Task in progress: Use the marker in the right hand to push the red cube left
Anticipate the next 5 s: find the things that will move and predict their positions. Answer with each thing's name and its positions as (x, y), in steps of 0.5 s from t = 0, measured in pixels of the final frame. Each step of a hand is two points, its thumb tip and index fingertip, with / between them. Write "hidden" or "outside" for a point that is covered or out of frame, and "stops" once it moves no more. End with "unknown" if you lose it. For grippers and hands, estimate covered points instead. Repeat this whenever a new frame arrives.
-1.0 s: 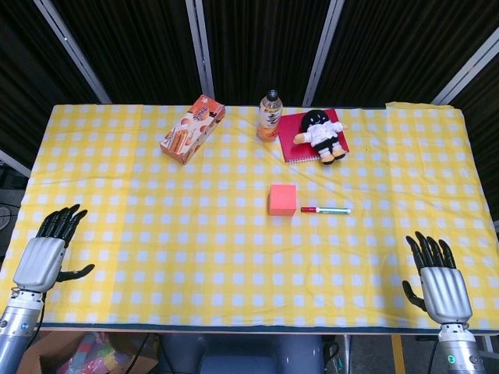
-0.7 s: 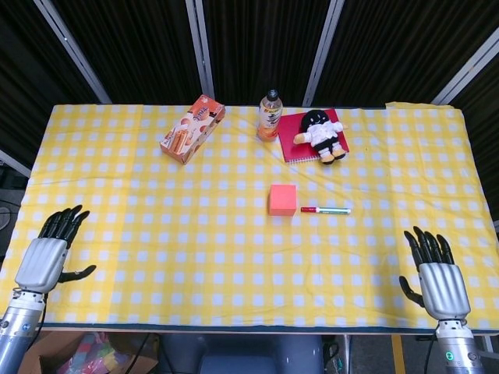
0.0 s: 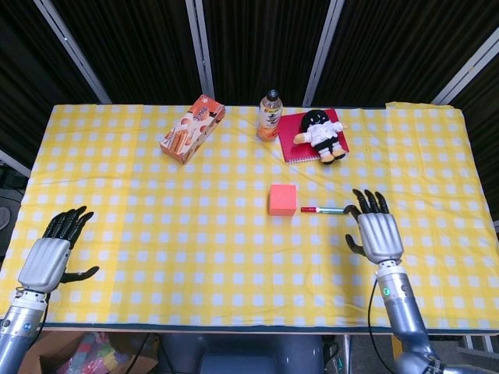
red cube: (282, 200) (282, 200) (282, 200) (282, 200) (282, 200) (282, 200) (282, 200) (282, 200) (278, 200) (254, 203) (241, 206)
marker with red cap: (326, 210) (326, 210) (326, 210) (326, 210) (326, 210) (326, 207) (328, 203) (336, 199) (321, 199) (293, 202) (281, 208)
right robot hand: (348, 235)/(345, 210) (320, 222)/(319, 196) (324, 218)/(323, 197) (325, 217)/(325, 199) (324, 213)/(324, 201) (324, 210)/(324, 203) (326, 206)/(327, 199) (335, 202)/(335, 195) (319, 202)/(320, 195) (291, 206)/(291, 198) (279, 211)/(279, 204)

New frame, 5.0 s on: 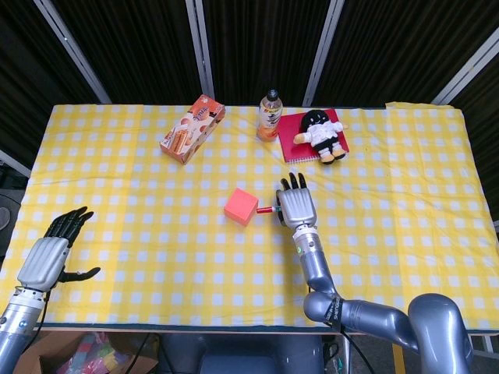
red cube: (241, 206) (241, 206) (224, 211) (210, 218) (204, 221) (204, 221) (193, 224) (183, 226) stops
marker with red cap: (281, 208) (297, 203) (269, 202) (251, 208) (257, 210) (258, 217) (232, 220) (237, 216) (277, 209) (339, 213) (350, 212)
right robot hand: (279, 211)/(279, 204) (295, 206)/(295, 199) (267, 206)/(267, 199) (250, 212)/(249, 205) (255, 214)/(254, 206) (256, 220)/(256, 213) (230, 223)/(230, 216) (234, 219)/(234, 212) (275, 212)/(275, 205) (338, 216)/(338, 208) (351, 216)/(350, 207)

